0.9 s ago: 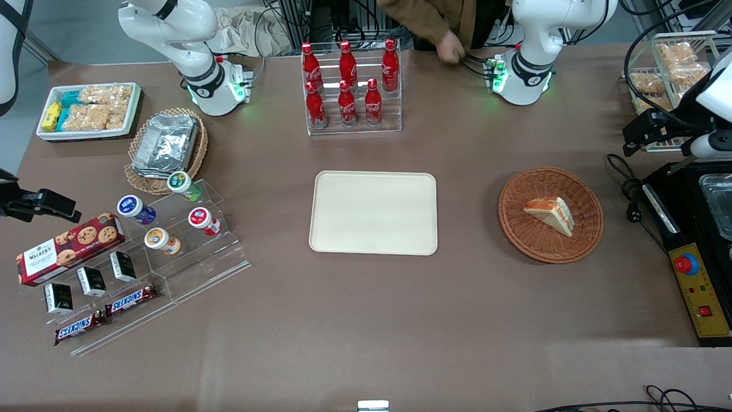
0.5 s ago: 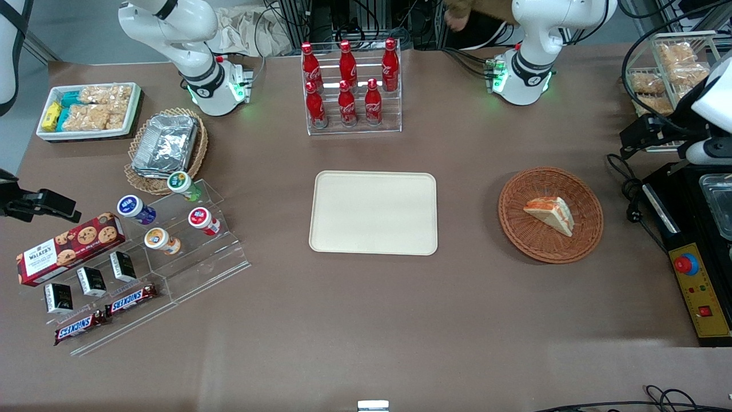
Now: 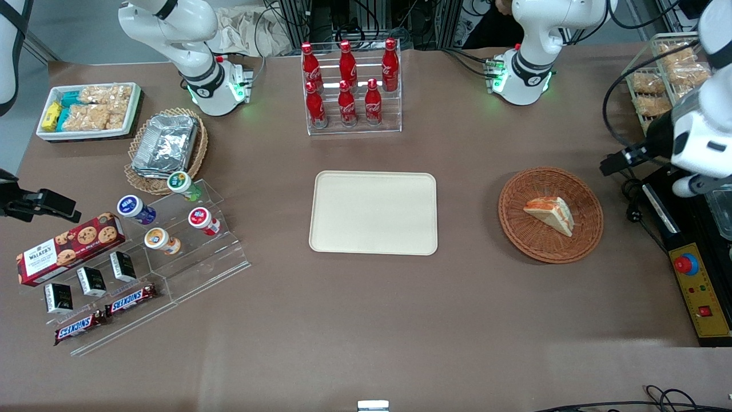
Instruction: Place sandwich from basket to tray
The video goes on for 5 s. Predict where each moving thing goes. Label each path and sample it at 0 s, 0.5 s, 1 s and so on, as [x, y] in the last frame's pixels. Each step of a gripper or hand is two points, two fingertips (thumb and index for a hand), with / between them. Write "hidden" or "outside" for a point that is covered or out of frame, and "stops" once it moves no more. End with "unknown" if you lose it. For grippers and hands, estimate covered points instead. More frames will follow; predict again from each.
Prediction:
triangular sandwich: [551, 214] [551, 214] [551, 214] [552, 214] [553, 214] [554, 214] [576, 203] [579, 189] [492, 196] [446, 203] [426, 208]
gripper: [605, 172]/[644, 155] [581, 202]/[604, 179] [560, 217]/[574, 192] [553, 216]/[565, 191] [549, 216]/[558, 196] [552, 214]/[556, 205] [577, 202]/[581, 196] [574, 183]/[581, 177] [489, 170]/[498, 167] [431, 190]/[438, 189] [417, 197]/[424, 197]

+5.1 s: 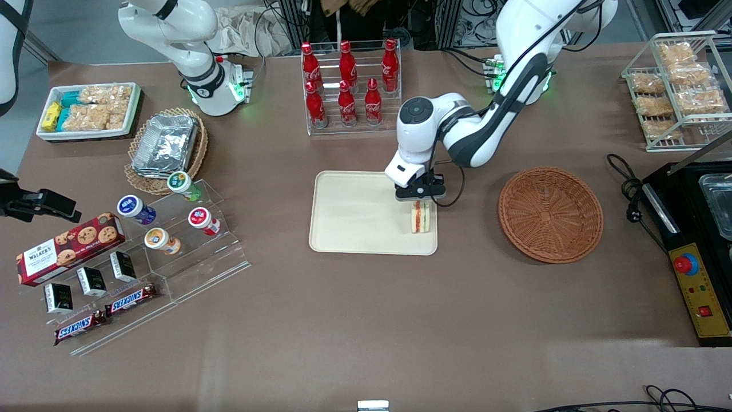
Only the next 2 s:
human hand: outside outside [381, 9]/[375, 16] [395, 24]/[390, 31] [387, 33]/[381, 40]
gripper: [415, 198]/[422, 198] [409, 203]/[421, 202] [401, 209]/[432, 203] [433, 192]/[467, 175] [555, 150]/[597, 139]

